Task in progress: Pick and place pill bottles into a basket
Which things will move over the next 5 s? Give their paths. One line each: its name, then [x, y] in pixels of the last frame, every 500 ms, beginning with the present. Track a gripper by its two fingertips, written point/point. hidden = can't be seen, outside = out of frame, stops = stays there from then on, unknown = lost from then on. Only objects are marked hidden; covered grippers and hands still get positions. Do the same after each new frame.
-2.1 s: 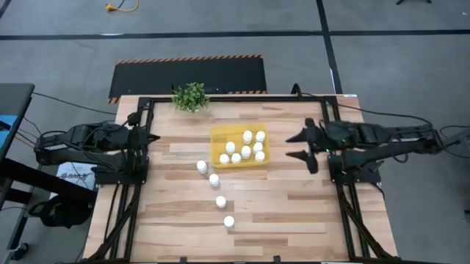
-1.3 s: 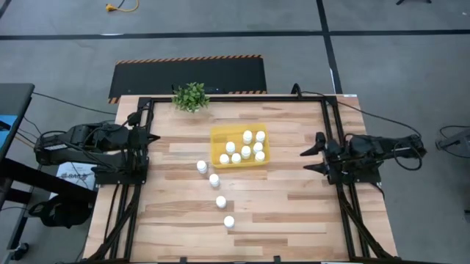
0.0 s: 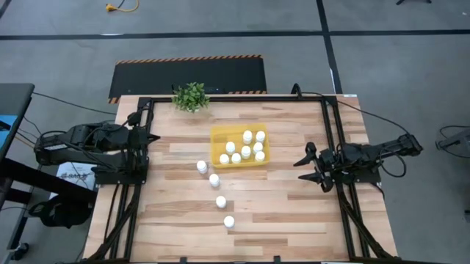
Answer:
robot's left gripper: [161, 138]/[161, 138] [161, 138]/[161, 138] [161, 138]/[161, 138] [163, 139]/[163, 139] [174, 147]/[174, 147] [198, 159]/[198, 159] [206, 151]/[206, 156] [192, 153]/[193, 163] [197, 155]/[198, 166] [200, 156]/[202, 166] [201, 156]/[202, 166]

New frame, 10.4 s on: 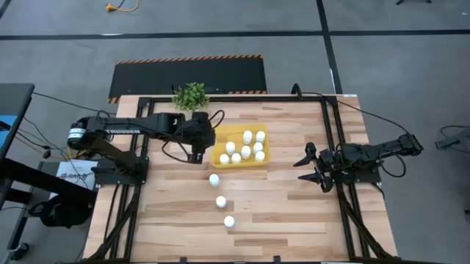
robot's left gripper: [211, 137]/[210, 145] [218, 135]/[217, 143] [220, 134]/[219, 141] [219, 138]/[218, 145] [219, 140]/[219, 147] [220, 144]/[220, 151] [220, 144]/[219, 152] [218, 144]/[217, 154] [217, 143]/[216, 153] [215, 139]/[213, 150] [207, 143]/[206, 154]

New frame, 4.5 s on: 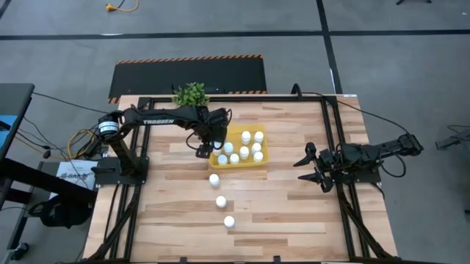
robot's left gripper: [215, 139]/[213, 150] [207, 143]/[206, 154] [208, 161]/[207, 174] [211, 173]/[209, 186] [215, 173]/[213, 185] [216, 168]/[215, 181] [219, 168]/[218, 181] [218, 169]/[217, 181] [218, 169]/[218, 181] [216, 172]/[216, 184] [216, 172]/[216, 184]

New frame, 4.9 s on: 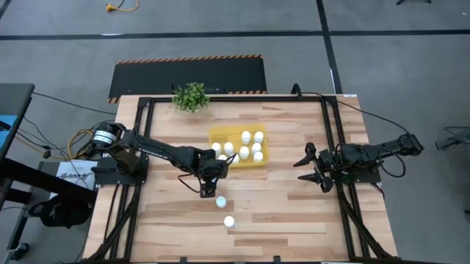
robot's left gripper: [216, 172]/[216, 184] [216, 173]/[216, 185] [216, 175]/[216, 183] [215, 178]/[215, 186] [213, 171]/[212, 179] [219, 135]/[220, 143] [221, 121]/[221, 128] [223, 124]/[223, 131] [222, 128]/[223, 135] stops

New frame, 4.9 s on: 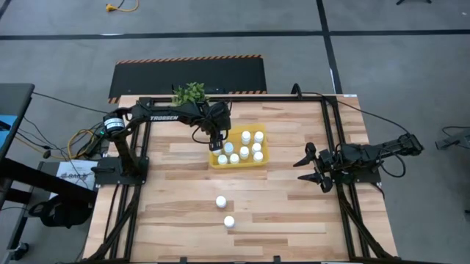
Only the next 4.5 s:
robot's left gripper: [222, 132]/[223, 139] [222, 133]/[222, 139] [221, 132]/[222, 140] [222, 133]/[223, 141] [222, 132]/[223, 141] [229, 129]/[229, 138] [231, 124]/[229, 135] [226, 158]/[225, 169] [226, 180]/[227, 190] [226, 186]/[226, 197]

